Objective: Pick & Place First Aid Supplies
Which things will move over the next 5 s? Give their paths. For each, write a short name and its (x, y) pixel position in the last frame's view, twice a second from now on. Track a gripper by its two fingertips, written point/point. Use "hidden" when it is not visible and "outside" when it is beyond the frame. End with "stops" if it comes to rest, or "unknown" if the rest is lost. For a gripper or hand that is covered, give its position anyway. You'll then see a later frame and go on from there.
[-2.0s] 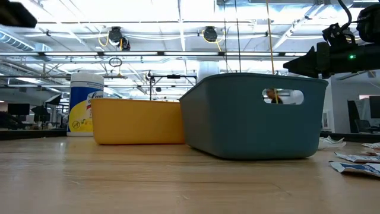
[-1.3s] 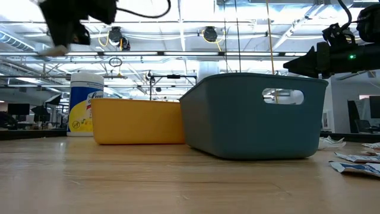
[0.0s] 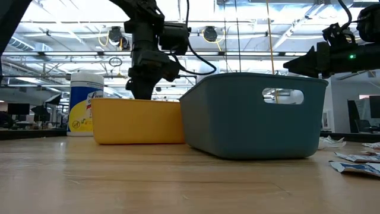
robot's left gripper: (141, 112)/(143, 111) (122, 104)/(125, 99) (105, 85)/(103, 77) (0, 61)/outside outside outside outside outside outside outside (72, 81)/(72, 81)

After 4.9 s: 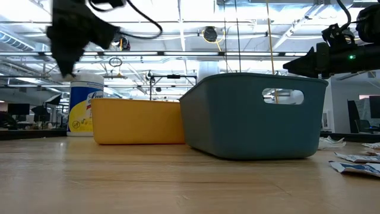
beige bandage roll: (69, 77) (128, 82) hidden (138, 101) hidden hidden hidden hidden hidden hidden hidden
robot's left gripper: (65, 80)/(65, 80) (122, 85)/(122, 85) (132, 118)/(133, 117) (133, 103)/(138, 99) (153, 63)/(161, 50) (117, 54)/(121, 44) (105, 55)/(106, 43) (102, 65)/(103, 56) (102, 70)/(103, 63) stops

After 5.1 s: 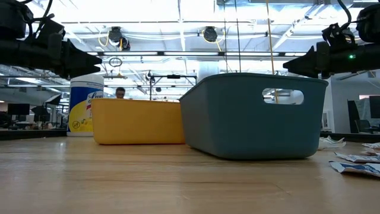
robot's right gripper: (284, 68)/(289, 71) (284, 71)/(292, 75) (282, 81)/(291, 85) (293, 86)/(301, 88) (257, 84)/(260, 84) (231, 95)/(231, 93) (221, 117)/(221, 114) (220, 133)/(219, 130) (219, 133)/(219, 133) (221, 106)/(221, 106) (221, 93)/(221, 93)

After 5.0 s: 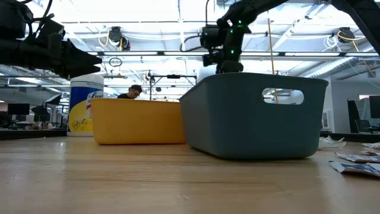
robot's right gripper: (221, 93)/(221, 93) (224, 95)/(224, 95) (229, 121)/(229, 121) (226, 103)/(226, 103) (232, 93)/(241, 93) (240, 111)/(250, 111) (243, 132)/(253, 131) (248, 134)/(249, 134) (249, 114)/(249, 114) (241, 96)/(241, 96) (229, 88)/(229, 88)

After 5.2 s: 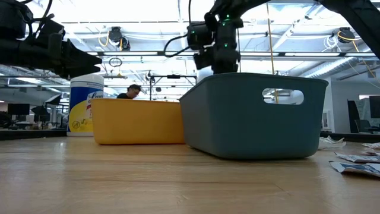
robot's right gripper: (224, 96)/(224, 96) (221, 118)/(221, 118) (222, 116)/(220, 115) (223, 106)/(229, 106) (230, 97)/(239, 97) (255, 99)/(267, 98) (277, 113)/(291, 111) (280, 127)/(293, 126) (281, 132)/(290, 131) (286, 125)/(286, 125) (279, 102)/(280, 102)

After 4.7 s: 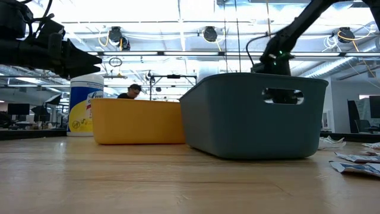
robot's right gripper: (286, 115)/(286, 115) (266, 97)/(266, 97) (243, 89)/(243, 89) (228, 114)/(228, 114) (228, 128)/(229, 128) (230, 102)/(232, 102) (254, 93)/(255, 93) (279, 107)/(279, 106) (282, 129)/(282, 126) (285, 133)/(285, 132) (289, 120)/(289, 120)

